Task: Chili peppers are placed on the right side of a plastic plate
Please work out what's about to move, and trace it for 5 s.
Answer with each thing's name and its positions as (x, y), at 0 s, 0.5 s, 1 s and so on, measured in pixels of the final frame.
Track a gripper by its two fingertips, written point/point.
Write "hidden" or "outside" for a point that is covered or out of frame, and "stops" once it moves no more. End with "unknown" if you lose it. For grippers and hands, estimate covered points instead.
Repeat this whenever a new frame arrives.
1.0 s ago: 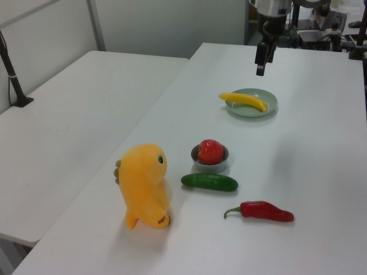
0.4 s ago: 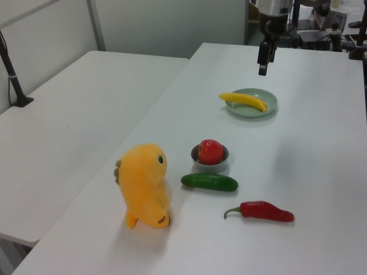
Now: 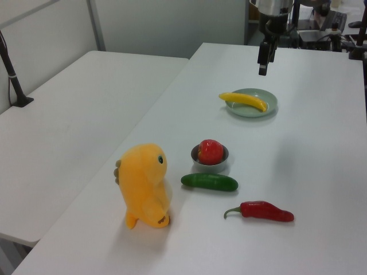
red chili pepper: (263, 211) (263, 211) (263, 211) (263, 211) (263, 211) (263, 211) (261, 208) (258, 206) (247, 185) (238, 136) (250, 88)
gripper: (270, 62)/(263, 74) (271, 70)/(264, 82) (267, 88)/(263, 99) (268, 131)/(265, 146) (276, 157)/(277, 176) (273, 188)/(273, 209) (268, 200)/(267, 209) (265, 200)/(264, 207) (256, 183)/(255, 190) (242, 129)/(239, 135) (256, 82)/(253, 86)

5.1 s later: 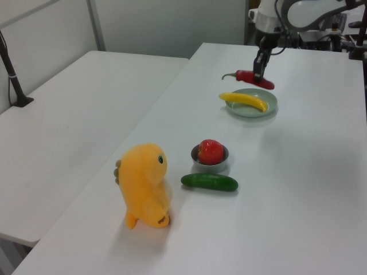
red chili pepper: (252, 79) (270, 68) (264, 79) (261, 85) (257, 87) stops
gripper: (259, 78)/(257, 82) (279, 65)/(276, 69) (273, 77)/(270, 81) (268, 82)/(265, 87) (265, 82)/(261, 89) (266, 73)/(258, 86) (271, 54)/(263, 66) (268, 58)/(257, 68) (262, 68)/(253, 80) (261, 71)/(252, 83) (266, 69)/(257, 81)

